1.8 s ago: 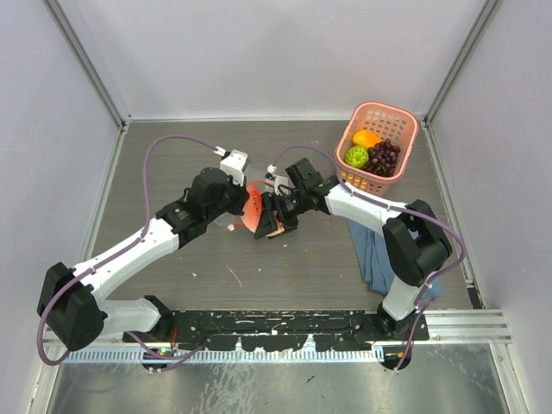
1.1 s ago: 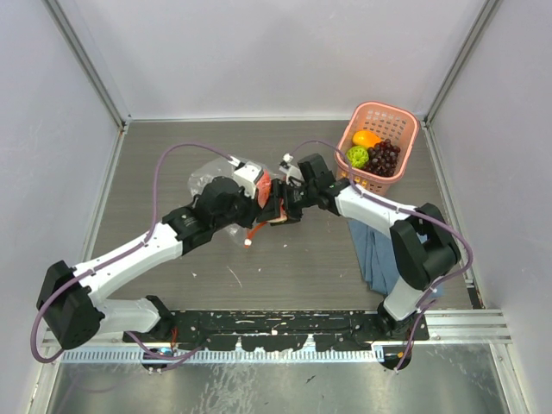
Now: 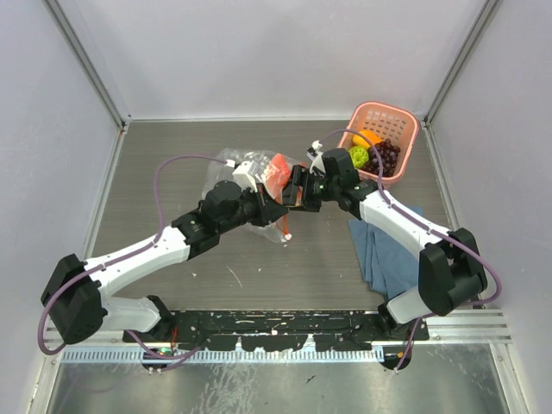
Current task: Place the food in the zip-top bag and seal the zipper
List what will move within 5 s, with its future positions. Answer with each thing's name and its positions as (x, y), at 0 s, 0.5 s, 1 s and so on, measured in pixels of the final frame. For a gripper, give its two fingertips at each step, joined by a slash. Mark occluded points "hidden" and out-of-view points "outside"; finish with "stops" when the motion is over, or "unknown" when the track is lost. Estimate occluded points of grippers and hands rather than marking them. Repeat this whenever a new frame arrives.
clear zip-top bag with orange zipper: (253, 188) (261, 219) (261, 211) (258, 210) (251, 200) (246, 190) (251, 196) (253, 202) (239, 197) (242, 199) (234, 202)
watermelon slice: (278, 179) (274, 193) (271, 198) hidden hidden (242, 191) (250, 196) (251, 205) (223, 213) (232, 215) (229, 212)
robot's left gripper: (286, 209)/(287, 209) (279, 205)/(280, 205) (272, 203)/(272, 203) (271, 204)/(271, 204) (261, 201)/(262, 201) (235, 188)/(236, 188) (221, 198)/(230, 200) (227, 200)/(230, 200) (217, 179)/(218, 179) (217, 187)/(218, 187) (214, 189)/(215, 189)
robot's right gripper: (274, 203)/(289, 208) (274, 199)/(292, 204) (296, 186)/(314, 189) (287, 195)/(300, 196) (283, 182)/(285, 182) (277, 169)/(278, 169) (259, 173)/(260, 173) (256, 174)/(257, 174) (267, 171)/(268, 170) (267, 175)/(271, 174) (272, 171)/(290, 163)

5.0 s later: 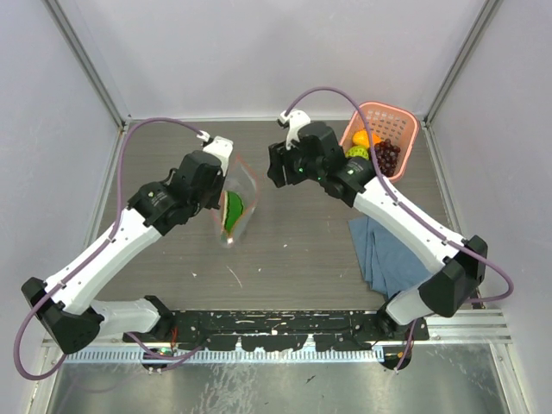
clear zip-top bag with orange zipper: (235, 202) (229, 204) stops
bumpy green fruit: (356, 157) (356, 157) (356, 157) (356, 157) (356, 156) (357, 153) (358, 151) (358, 143) (355, 136) (297, 155) (253, 168)
robot's right gripper: (270, 173)/(288, 165) (338, 142)/(361, 141) (354, 151)/(378, 150) (351, 162)/(372, 151) (346, 167)/(361, 150) (346, 167)/(360, 149) (347, 165)/(362, 150) (353, 150)/(374, 137) (347, 141)/(372, 129) (283, 165)/(304, 146) (244, 180)/(260, 153)

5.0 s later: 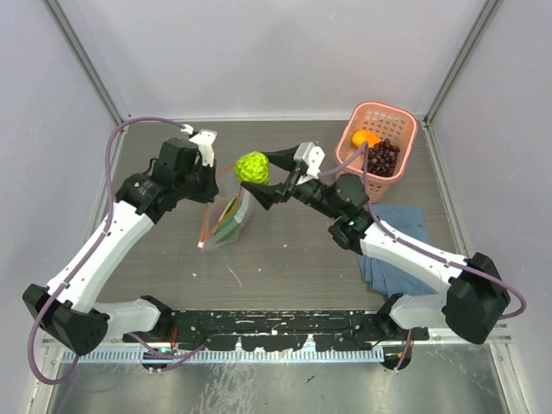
watermelon slice: (226, 222) (227, 223) (228, 223) (217, 223) (211, 222) (215, 222) (223, 222) stops
bumpy green fruit: (252, 168) (233, 183) (233, 185) (237, 189) (240, 186) (238, 198) (232, 223) (227, 233) stops
robot's right gripper: (243, 180)/(260, 154) (225, 194)/(239, 169) (224, 196)/(239, 172) (231, 207)/(245, 184) (230, 197)/(247, 176) (229, 194)/(250, 171) (235, 193)/(257, 169) (273, 168)/(299, 147) (331, 143)/(361, 134) (352, 150)/(375, 144) (347, 171)/(363, 162)

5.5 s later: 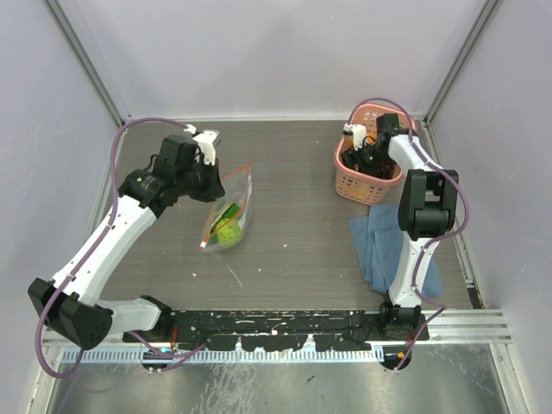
robot's right gripper: (344, 184)/(357, 176) (344, 179)/(356, 174) (342, 175)/(357, 173) (345, 182)/(361, 178) (345, 183)/(358, 180) (348, 176)/(361, 175) (356, 164)/(367, 163) (355, 178)/(371, 174) (349, 188)/(366, 184) (345, 192)/(361, 190) (348, 184)/(364, 182)

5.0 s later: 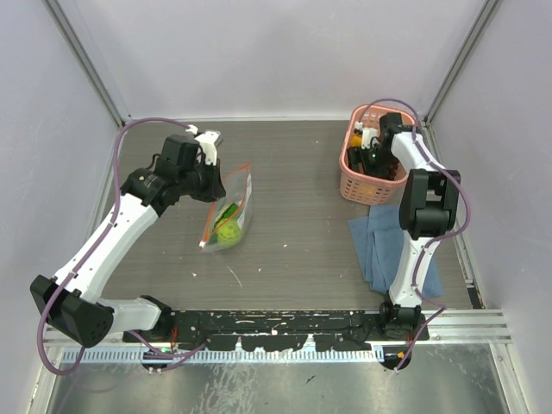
clear zip-top bag with orange zipper: (228, 210) (228, 210) (228, 210) (231, 201) (233, 205) (235, 205) (243, 204) (246, 209) (253, 209) stops
watermelon slice: (224, 221) (224, 221) (224, 221) (228, 212) (225, 216) (231, 216) (237, 215) (232, 218) (235, 220) stops
bumpy green fruit: (228, 231) (228, 231) (228, 231) (233, 224) (232, 226) (234, 226) (244, 223) (247, 224) (255, 224) stops
yellow mango: hidden (370, 168) (373, 166) (358, 159) (311, 165) (277, 177) (261, 191) (262, 197) (264, 191) (260, 201) (255, 200)
robot's left gripper: (224, 192)/(225, 192) (224, 192)/(224, 192) (224, 192)/(224, 192) (222, 182)/(222, 183) (227, 186)/(227, 186) (234, 186)/(235, 186) (239, 182)/(239, 182) (244, 184)/(244, 184) (250, 187)/(251, 187) stops
robot's right gripper: (347, 185)/(364, 183) (354, 168)/(372, 167) (360, 156)/(380, 157) (343, 147)/(363, 149) (296, 157)/(314, 155) (261, 171)/(275, 170) (247, 183)/(259, 186) (248, 189)/(262, 194) (251, 184)/(266, 187) (251, 181)/(269, 183) (253, 180)/(272, 179)

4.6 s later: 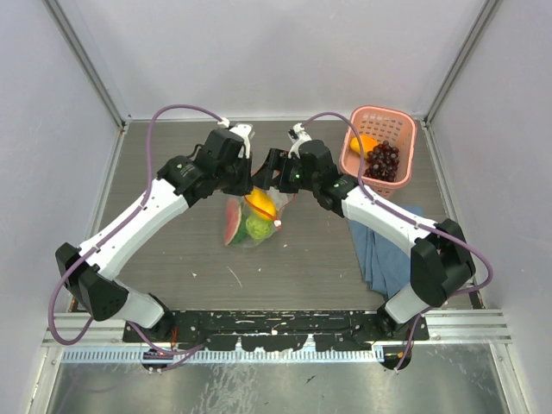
clear zip-top bag with orange zipper: (256, 209) (256, 210) (253, 208) (250, 206) (247, 208) stops
bumpy green fruit: (259, 226) (254, 229) (252, 229) (249, 229) (247, 229) (247, 229) (247, 229) (248, 229) (247, 229) (244, 230) (242, 230)
orange fruit: (364, 145) (364, 145) (364, 145) hidden (364, 145) (364, 145) (364, 145) (364, 142) (364, 135) (356, 131) (348, 127)
robot's left gripper: (252, 187)/(252, 187) (248, 186)/(249, 186) (242, 185)/(243, 185) (240, 184)/(241, 184) (234, 188)/(235, 188) stops
robot's right gripper: (250, 181)/(269, 183) (254, 180)/(274, 178) (282, 166)/(307, 157) (335, 150)/(364, 140) (364, 147)/(390, 136) (358, 151)/(377, 135) (356, 158)/(372, 141) (357, 157)/(371, 142) (357, 146)/(374, 132) (357, 141)/(377, 131) (339, 137)/(361, 127)

